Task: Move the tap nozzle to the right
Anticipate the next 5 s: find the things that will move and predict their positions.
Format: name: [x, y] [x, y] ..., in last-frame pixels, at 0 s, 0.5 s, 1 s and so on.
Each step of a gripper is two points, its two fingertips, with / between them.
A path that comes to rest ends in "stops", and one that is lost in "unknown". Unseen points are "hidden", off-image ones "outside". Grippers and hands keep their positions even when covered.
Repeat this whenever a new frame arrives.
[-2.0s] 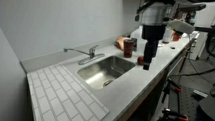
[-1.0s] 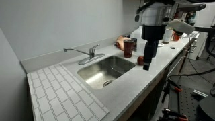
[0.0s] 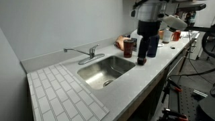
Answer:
gripper: [143, 55]/[141, 64] [138, 52]/[134, 60] [132, 49]/[128, 58] [108, 40]/[102, 47] [85, 39]/[77, 45] [82, 39]/[74, 46] [82, 36]/[74, 42] [74, 39]/[66, 44] [67, 42]/[57, 45] [67, 46]/[55, 48] [70, 50]/[59, 52]

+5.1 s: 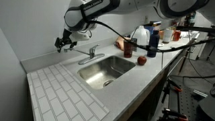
chrome tap nozzle: [79, 51] [80, 52] [84, 53] [88, 53] [95, 52] [98, 51] [100, 50] stops
gripper: [70, 50]/[59, 52] [71, 52]/[60, 53] [74, 55]/[62, 56] [80, 57]/[67, 59] [91, 56]/[80, 59] [101, 53]/[91, 57] [103, 51]/[92, 56] [100, 44]/[88, 48] [102, 37]/[91, 42] [105, 33]/[95, 40] [105, 32]/[96, 40]

